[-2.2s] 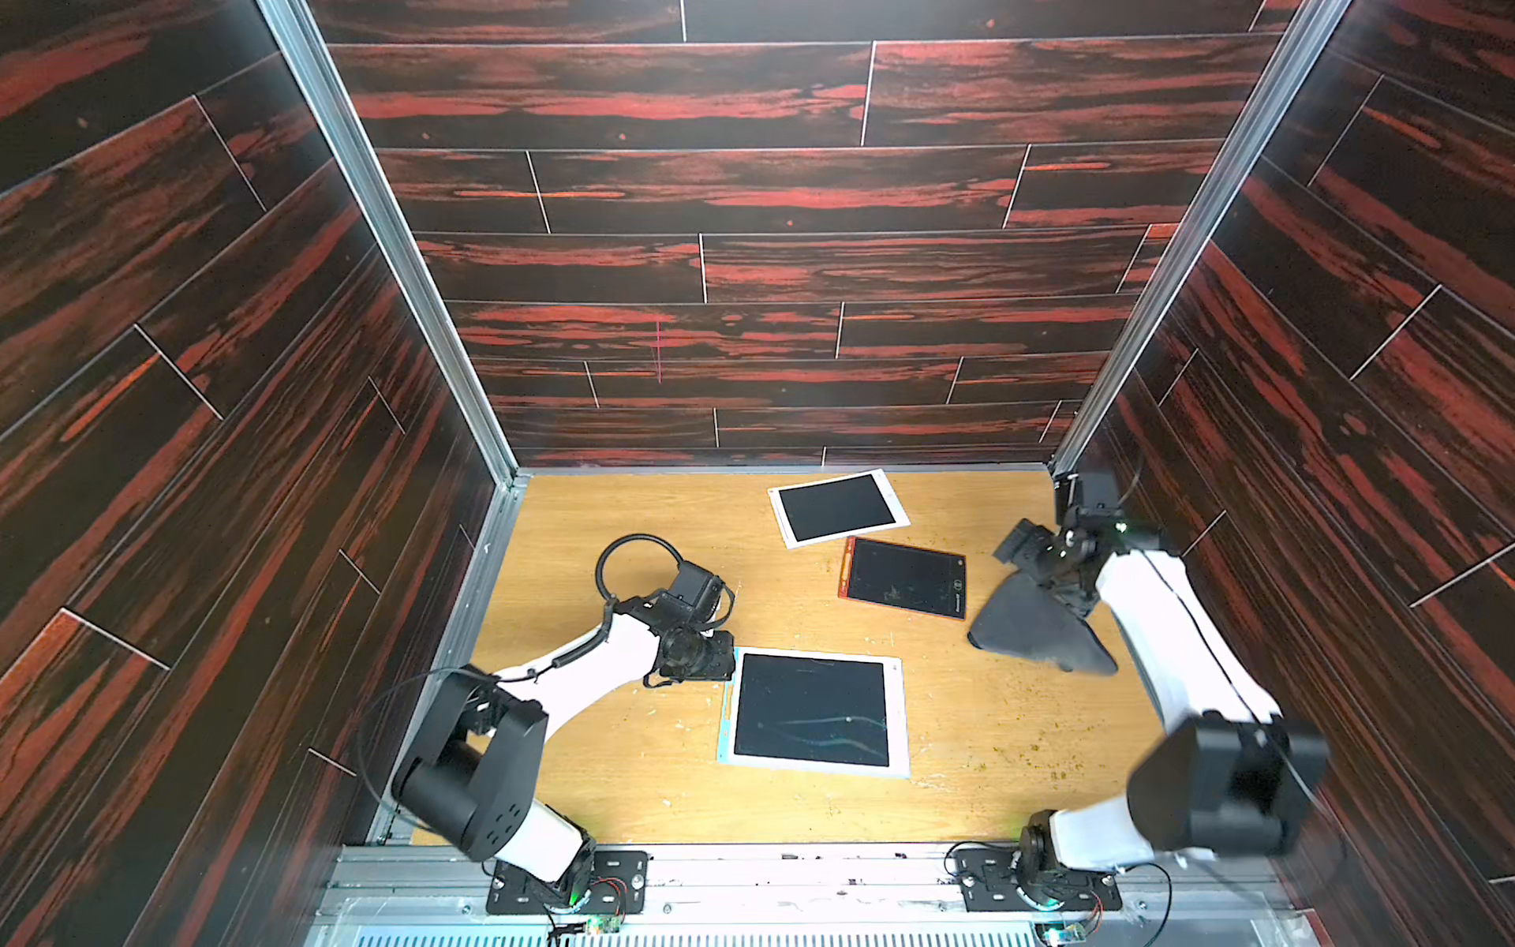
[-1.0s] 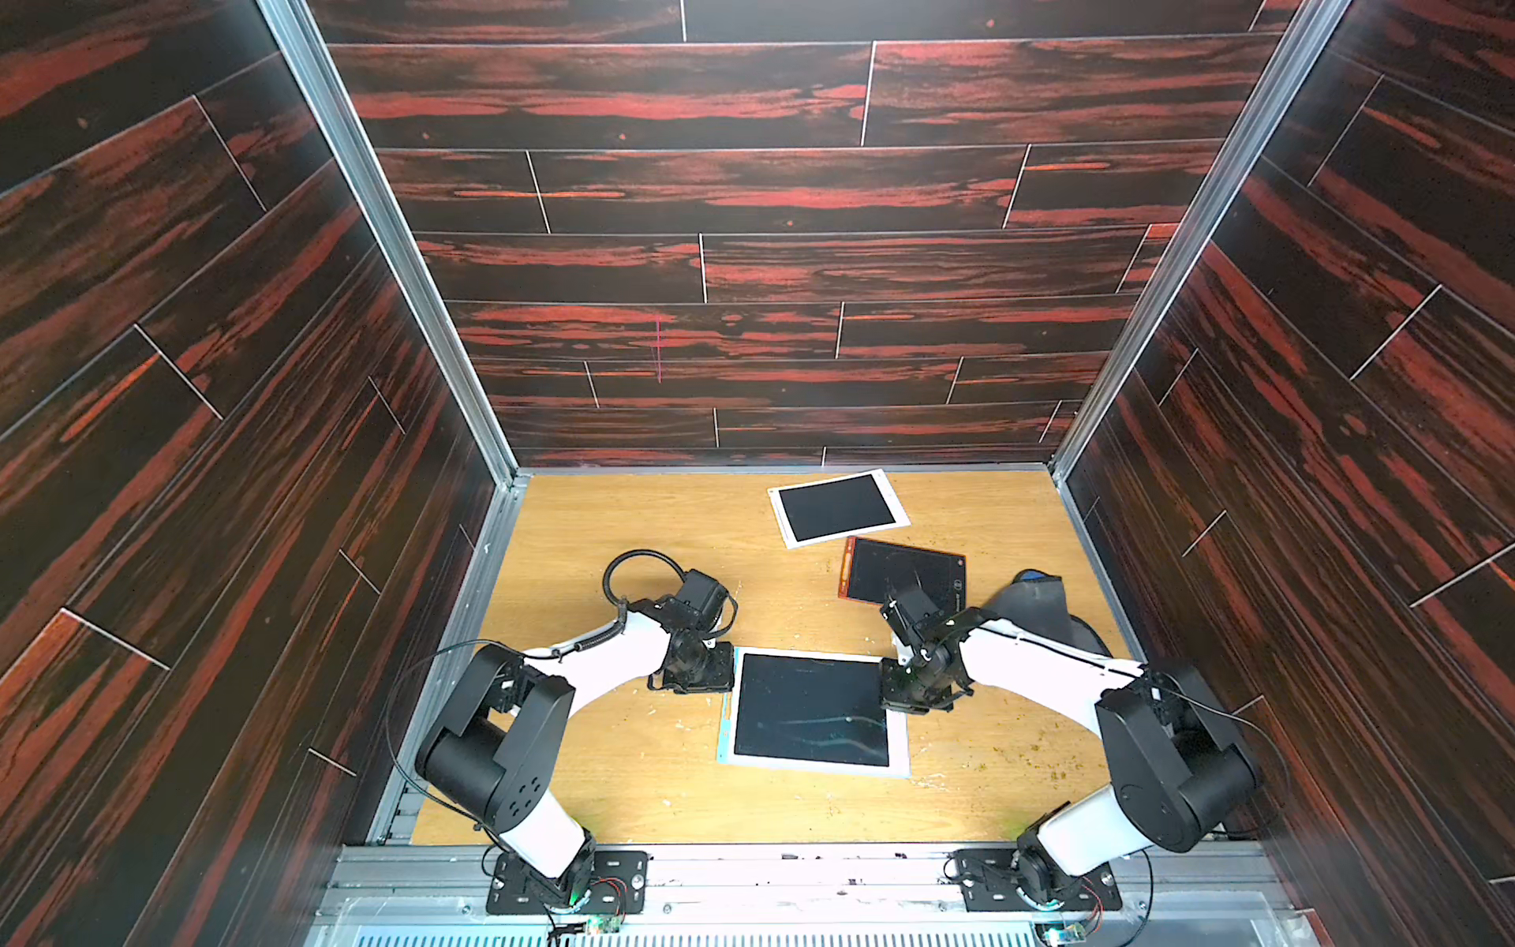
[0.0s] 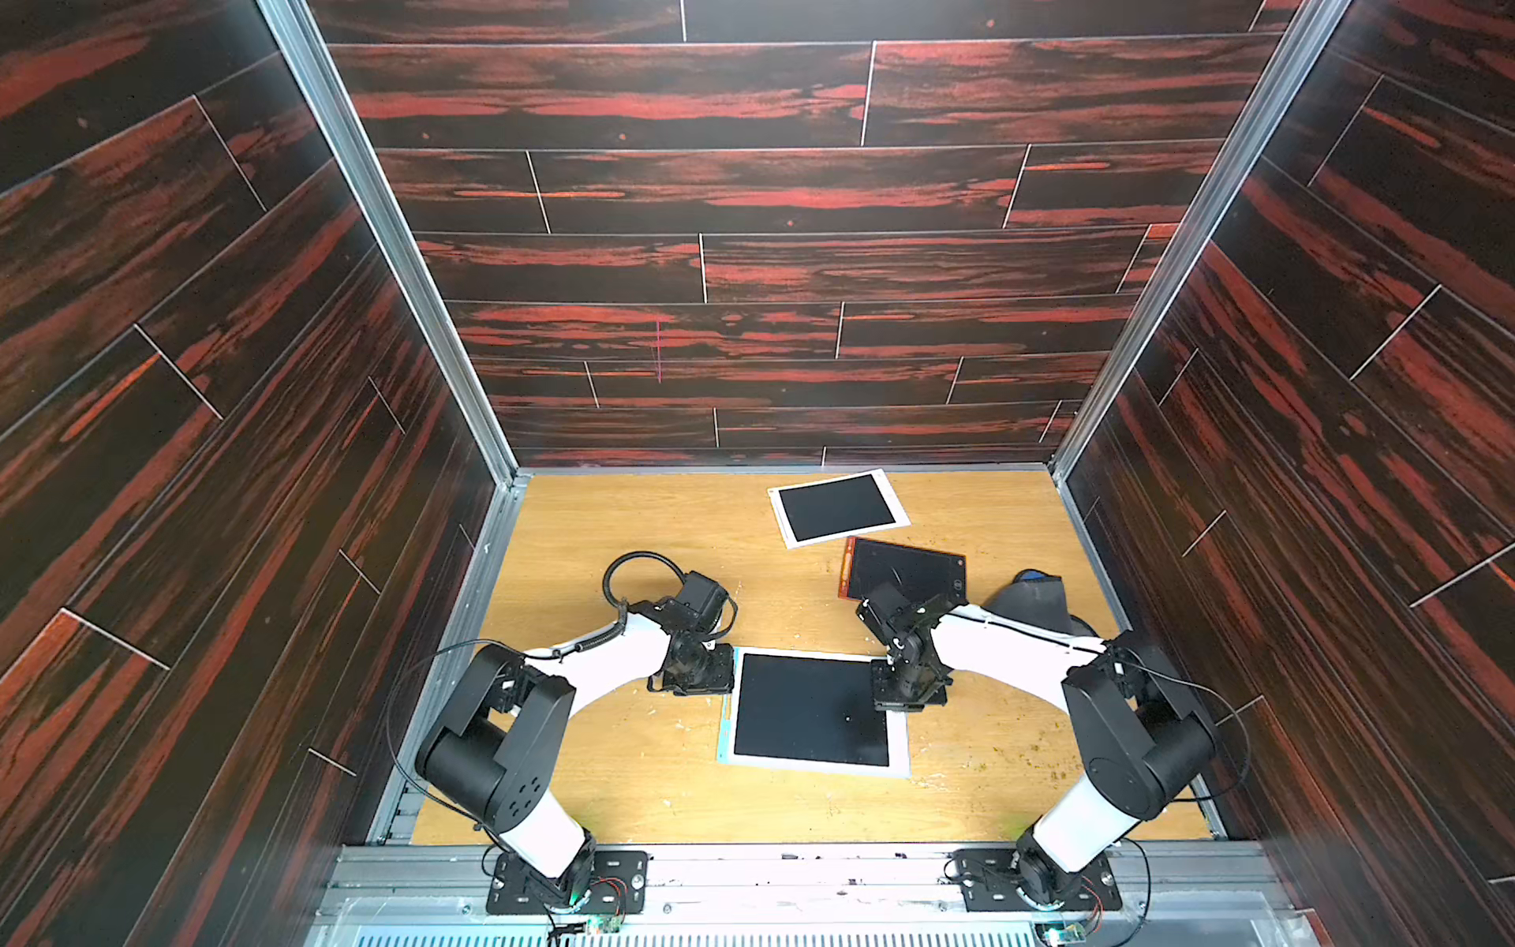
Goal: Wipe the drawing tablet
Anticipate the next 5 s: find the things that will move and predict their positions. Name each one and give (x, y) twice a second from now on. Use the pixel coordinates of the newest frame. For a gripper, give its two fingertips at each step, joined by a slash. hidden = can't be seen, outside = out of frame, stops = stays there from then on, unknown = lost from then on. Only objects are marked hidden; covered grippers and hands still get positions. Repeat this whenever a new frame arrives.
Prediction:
large white and blue drawing tablet: (812, 710) (812, 710) (811, 708) (810, 698) (812, 680) (837, 663) (839, 653) (836, 643) (832, 639) (825, 650) (823, 656)
robot's left gripper: (706, 686)/(732, 685) (710, 707)/(739, 702) (720, 710)/(748, 703) (725, 685)/(747, 673) (727, 672)/(746, 659) (750, 690)/(766, 678) (728, 683)/(751, 672) (786, 656)/(811, 672) (803, 695)/(815, 725) (801, 693)/(801, 695) (801, 674)/(802, 677)
robot's right gripper: (895, 708)/(896, 708) (872, 703)/(918, 710) (857, 707)/(898, 721) (863, 697)/(897, 719) (876, 679)/(897, 706) (873, 646)/(882, 665) (885, 656)/(890, 663) (885, 652)/(886, 654) (882, 639)/(883, 641) (877, 652)/(878, 655) (888, 596)/(899, 629)

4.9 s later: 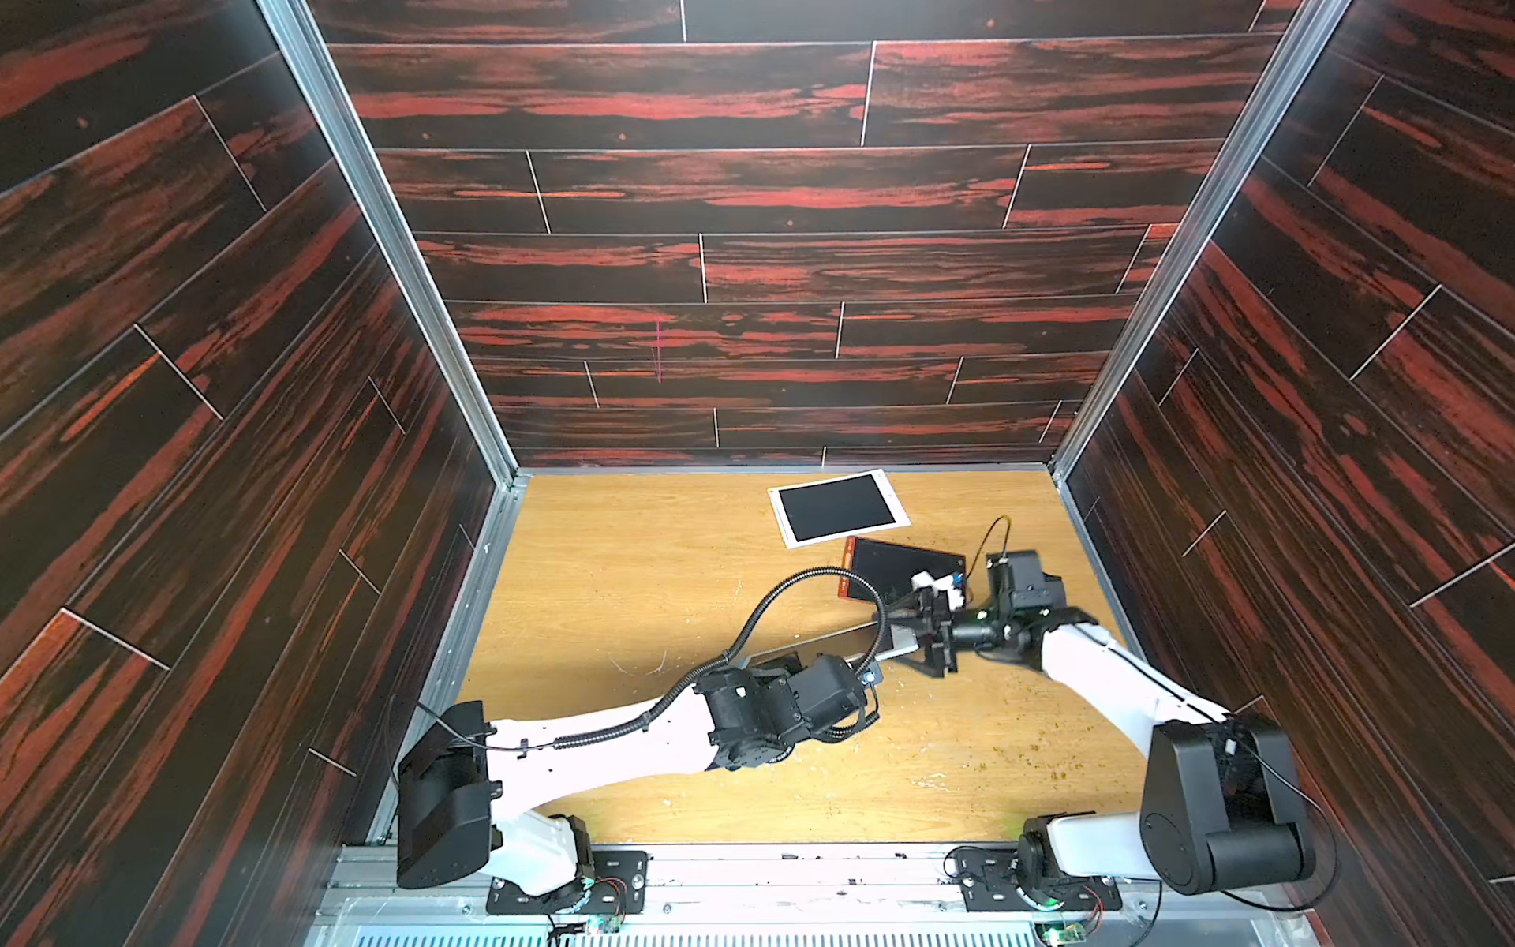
large white and blue drawing tablet: (819, 656) (837, 657) (839, 659) (816, 662) (813, 670) (813, 680) (814, 689) (810, 687) stops
dark grey cloth: (1042, 625) (1042, 631) (1042, 634) (1042, 634) (999, 646) (945, 661) (891, 676) (845, 661) (812, 679) (814, 743) (855, 738)
robot's right gripper: (874, 617)/(882, 650) (962, 574)/(996, 605) (1020, 596)/(1056, 630) (1036, 620)/(1072, 651) (1014, 622)/(1045, 646) (974, 578)/(977, 579) (888, 662)/(891, 662) (783, 618)/(784, 619) (845, 683)/(847, 684) (767, 728)/(769, 729) (823, 772)/(825, 773)

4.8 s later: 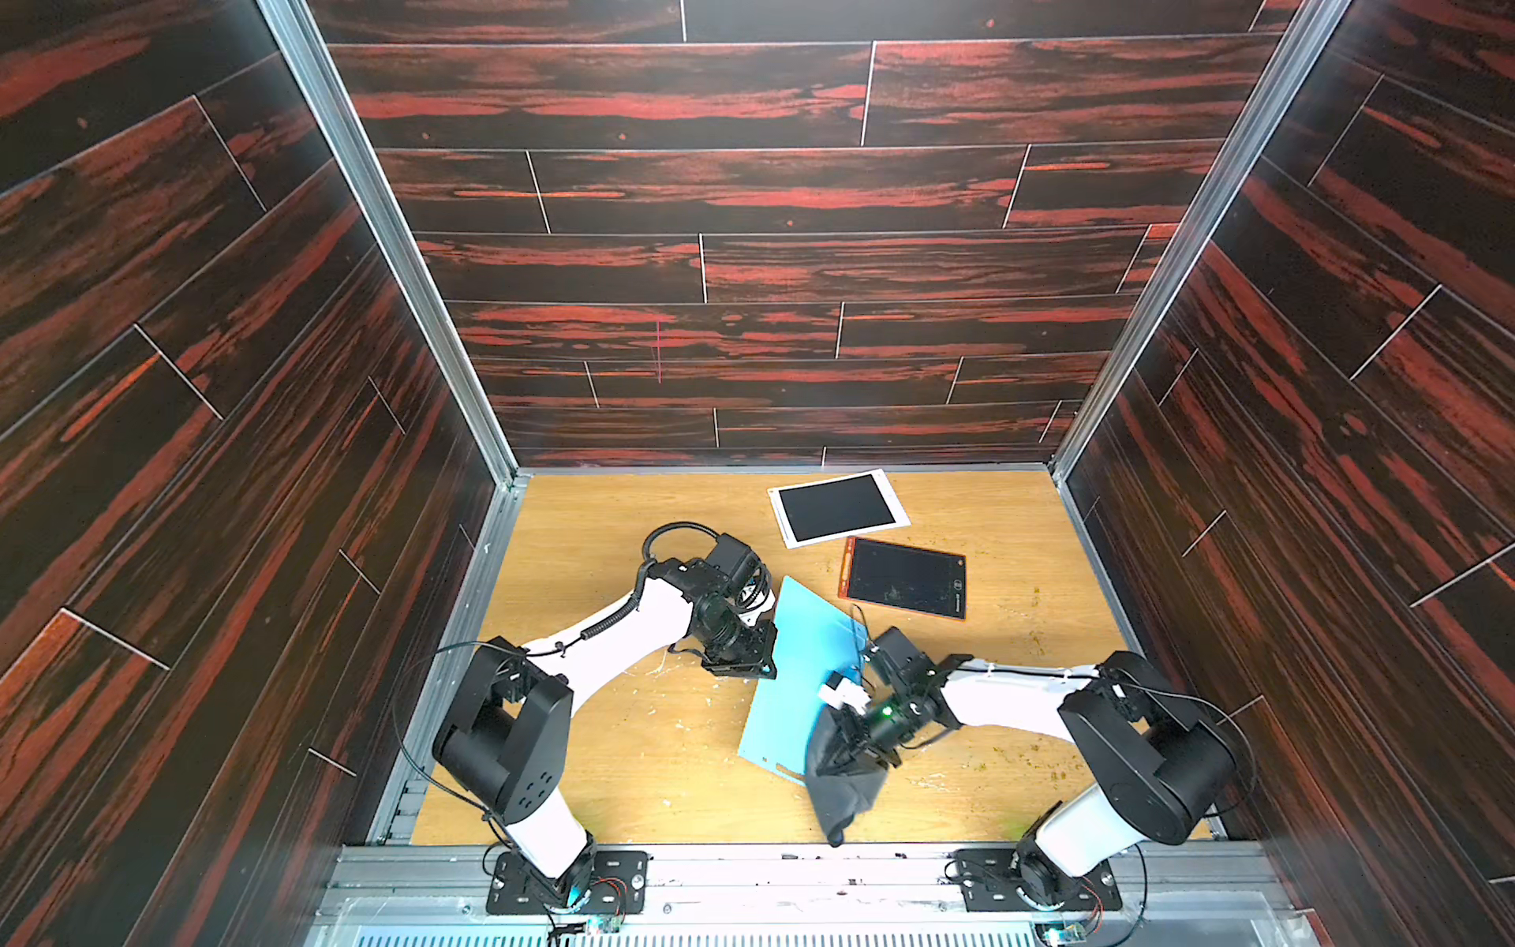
large white and blue drawing tablet: (802, 682) (805, 679) (805, 677) (805, 675) (802, 676) (799, 678) (788, 666) (753, 594) (720, 534) (716, 580) (715, 612)
dark grey cloth: (843, 774) (874, 684) (865, 681) (856, 678) (849, 700) (816, 661) (812, 613) (899, 640) (942, 606) (970, 615) (1005, 610)
robot's left gripper: (772, 677)/(775, 676) (775, 671)/(777, 671) (772, 670)/(774, 669) (774, 669)/(776, 669) (769, 671)/(772, 670) (769, 671)/(772, 670) (768, 680)/(771, 679) (720, 579)/(723, 580) (688, 550)/(688, 553) (705, 587)/(704, 590) (695, 624)/(693, 647)
robot's right gripper: (819, 776)/(821, 777) (847, 679)/(849, 680) (780, 596)/(782, 597) (852, 667)/(854, 668) (765, 708)/(767, 708) (815, 649)/(817, 650) (778, 609)/(780, 610) (894, 623)/(895, 625) (945, 601)/(947, 603) (965, 613)/(967, 615) (1018, 583)/(1020, 585)

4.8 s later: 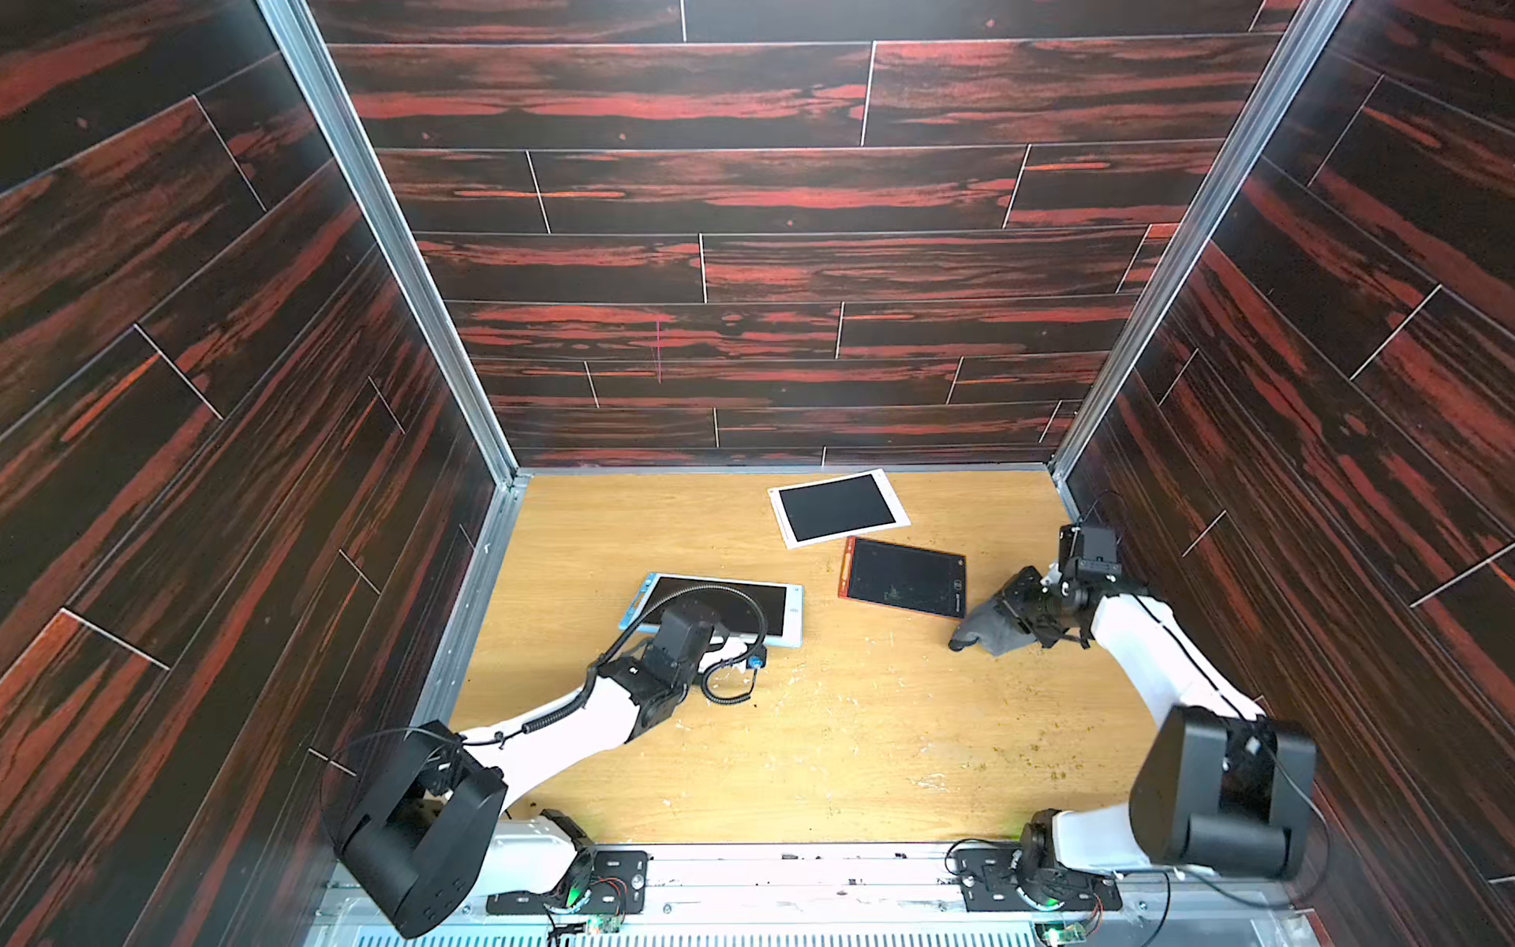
red-framed drawing tablet: (904, 575) (904, 575) (904, 575) (904, 575) (904, 575) (896, 604) (888, 632) (883, 649) stops
dark grey cloth: (1001, 618) (1011, 599) (1020, 580) stops
robot's left gripper: (696, 614)/(695, 632) (711, 635)/(709, 661) (741, 549)/(762, 585) (714, 545)/(763, 593) (708, 541)/(759, 587) (709, 542)/(759, 588) (709, 542)/(759, 588) (710, 544)/(760, 590) (757, 518)/(809, 541) (741, 527)/(786, 517) (755, 532)/(793, 512)
robot's right gripper: (997, 606)/(999, 608) (1054, 544)/(1060, 552) (988, 501)/(1027, 531) (920, 514)/(935, 520) (929, 531)/(937, 534) (912, 543)/(921, 546) (860, 597)/(870, 599) (851, 490)/(876, 496) (924, 491)/(950, 509) (901, 487)/(925, 507) (886, 494)/(907, 515)

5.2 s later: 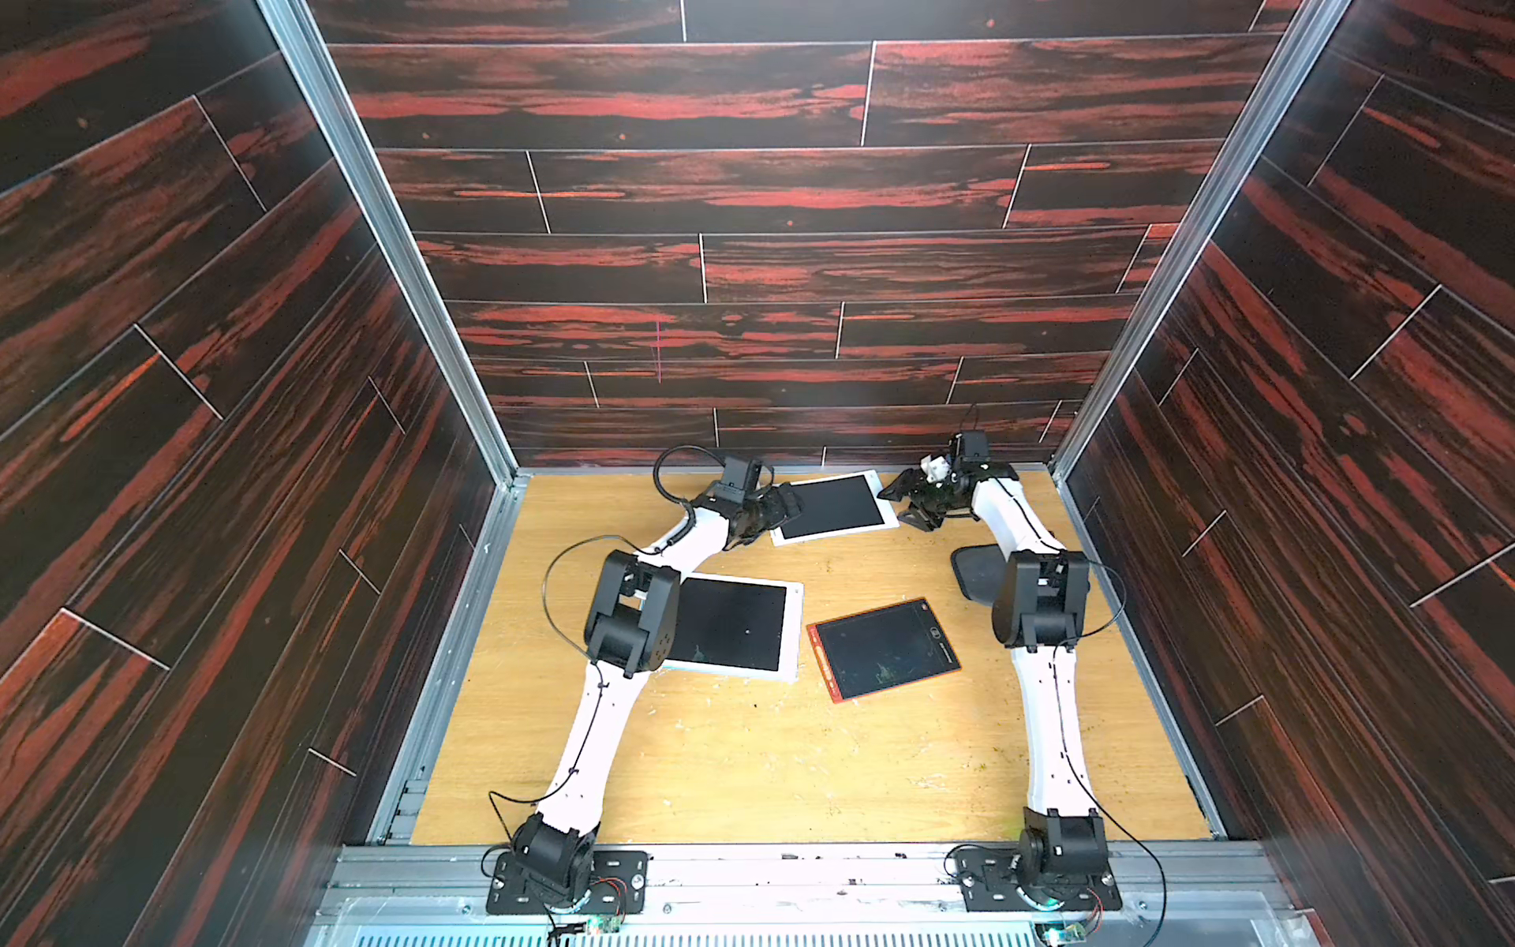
small white drawing tablet: (829, 507) (845, 518) (864, 547) (871, 566) (876, 590) stops
robot's left gripper: (769, 524)/(804, 503) (783, 528)/(817, 508) (824, 571)/(859, 554) (838, 605)/(873, 589) (837, 618)/(871, 602) (839, 616)/(874, 600) (805, 608)/(847, 591) (804, 611)/(848, 595) (803, 654)/(849, 638) (811, 665)/(857, 648) (799, 666)/(847, 650)
robot's right gripper: (880, 494)/(899, 515) (891, 516)/(912, 536) (904, 563)/(929, 583) (916, 573)/(942, 592) (920, 606)/(944, 628) (922, 572)/(947, 595) (933, 558)/(964, 581) (933, 600)/(966, 622) (921, 625)/(952, 646) (914, 637)/(944, 657) (905, 664)/(935, 687)

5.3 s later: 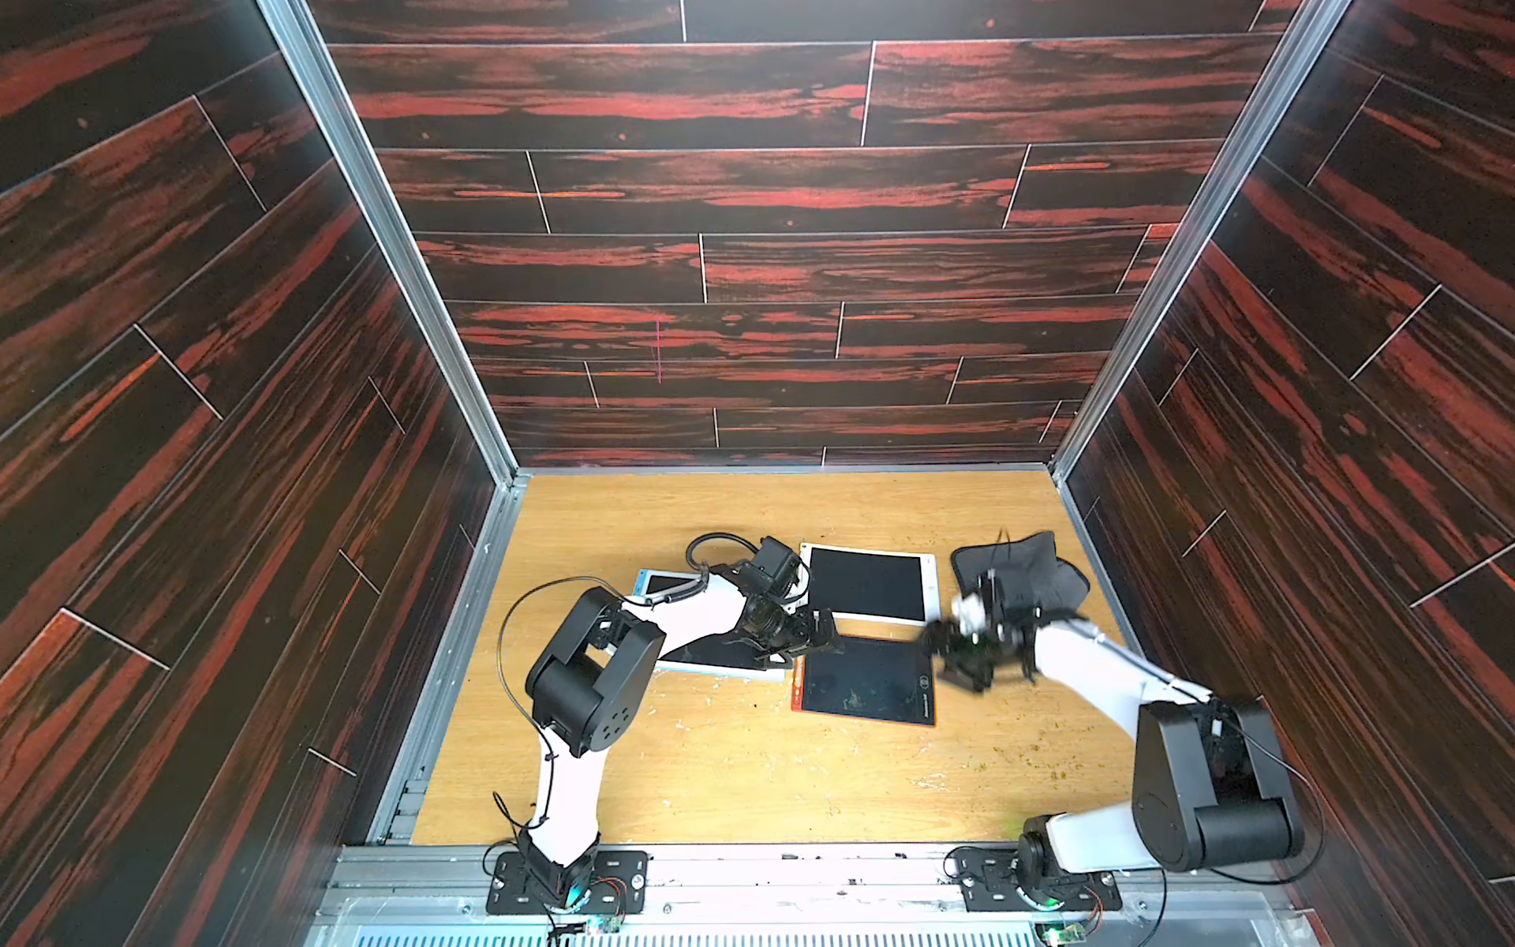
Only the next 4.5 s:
small white drawing tablet: (869, 585) (869, 585) (868, 601) (866, 618) stops
robot's left gripper: (793, 662)/(841, 648) (764, 597)/(814, 588) (750, 622)/(799, 614) (747, 615)/(796, 607) (736, 604)/(785, 597) (711, 610)/(759, 596) (706, 611)/(754, 595) (699, 608)/(746, 592) (696, 604)/(744, 588) (636, 609)/(675, 577)
robot's right gripper: (904, 651)/(935, 673) (891, 524)/(923, 539) (847, 530)/(878, 539) (843, 561)/(874, 574) (922, 555)/(924, 556) (931, 614)/(932, 614) (932, 618)/(933, 618) (933, 624)/(935, 624) (925, 630)/(927, 630) (780, 586)/(781, 586)

